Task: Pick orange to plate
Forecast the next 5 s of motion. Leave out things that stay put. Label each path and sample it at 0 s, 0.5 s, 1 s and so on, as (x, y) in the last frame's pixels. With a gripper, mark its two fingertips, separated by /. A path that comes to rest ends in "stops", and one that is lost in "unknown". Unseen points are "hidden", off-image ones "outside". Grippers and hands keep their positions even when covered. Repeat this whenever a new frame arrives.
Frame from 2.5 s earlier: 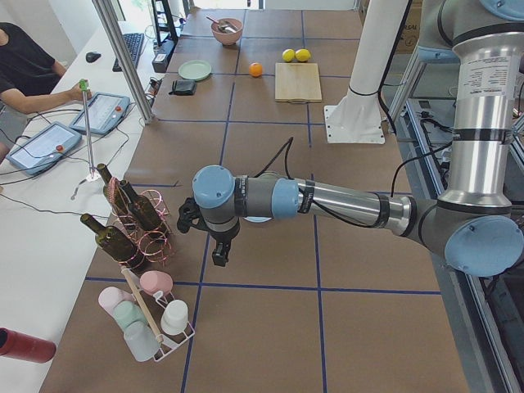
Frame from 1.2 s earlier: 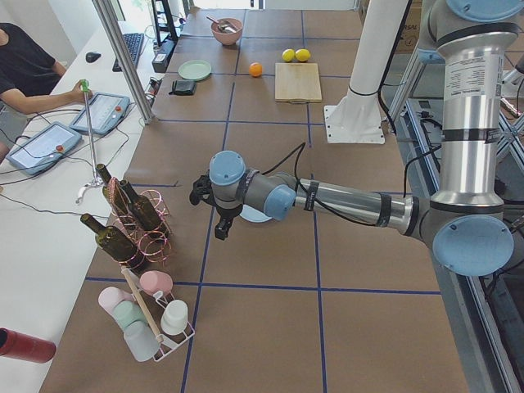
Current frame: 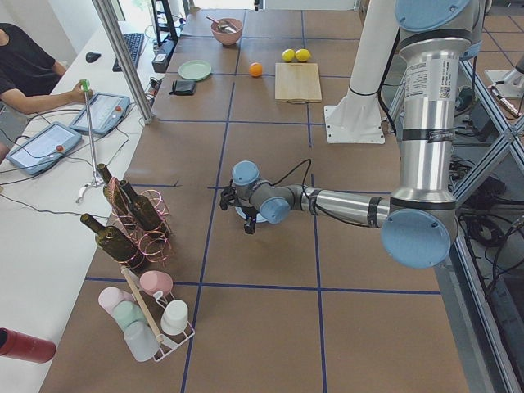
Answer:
light blue plate: (256, 210) (254, 181) (252, 153) (251, 128) (254, 125) (257, 122) stops
robot's left gripper: (252, 232)/(257, 213) (254, 228)/(256, 219) (252, 203)/(252, 203) (248, 145)/(248, 145) (256, 132)/(256, 131) (259, 132)/(259, 131) (260, 129)/(259, 124) (258, 128)/(258, 116) stops
robot's right gripper: (256, 13)/(255, 8) (256, 13)/(255, 8) (256, 13)/(255, 8) (256, 13)/(255, 8) (256, 13)/(255, 9) (256, 16)/(255, 12) (256, 24)/(253, 20) (252, 47)/(253, 42) (254, 64)/(256, 58) (255, 70)/(257, 62) (257, 74)/(259, 66)

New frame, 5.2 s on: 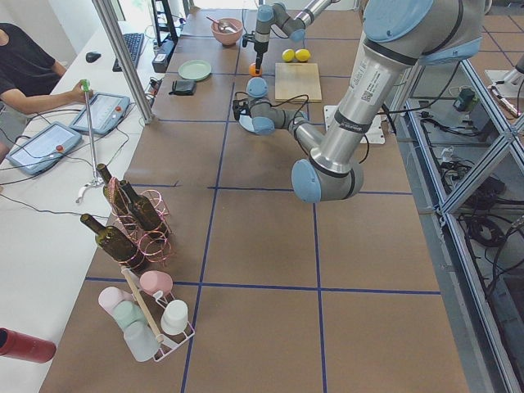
orange: (255, 70) (255, 70) (256, 72) (257, 82) (258, 92) (259, 101) (259, 109) (259, 112) stops
robot's left gripper: (257, 131)/(256, 119) (257, 129)/(256, 116) (256, 127)/(255, 111) (254, 147)/(256, 127) (245, 177)/(252, 157) (237, 198)/(248, 178) (237, 199)/(248, 179) (237, 199)/(248, 179) (237, 200)/(248, 179) (237, 199)/(248, 179) (235, 204)/(247, 183)
robot's right gripper: (257, 75)/(259, 66) (254, 76)/(256, 67) (253, 76)/(255, 68) (250, 77)/(252, 70) (250, 92)/(254, 86) (257, 111)/(261, 105) (256, 116)/(260, 109) (254, 118)/(258, 111) (254, 119)/(258, 112) (252, 103)/(257, 97) (242, 58)/(247, 55)

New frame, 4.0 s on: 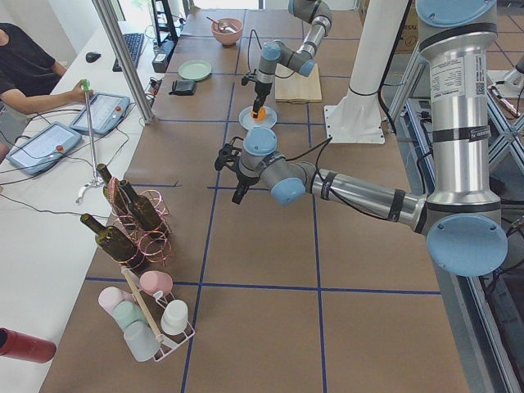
robot's left gripper: (237, 200)/(248, 179) (237, 199)/(248, 179) (234, 205)/(246, 185) (214, 230)/(230, 209) (197, 224)/(211, 200) (218, 240)/(230, 214) (236, 236)/(244, 208) (234, 237)/(242, 209) (228, 250)/(236, 221) (227, 271)/(235, 242) (226, 278)/(234, 248)
robot's right gripper: (254, 119)/(258, 112) (252, 101)/(257, 95) (241, 56)/(246, 53) (244, 29)/(244, 23) (253, 13)/(251, 6) (253, 14)/(251, 7) (253, 14)/(251, 7) (254, 15)/(253, 10) (256, 15)/(255, 10) (256, 12)/(254, 6) (255, 11)/(254, 5)

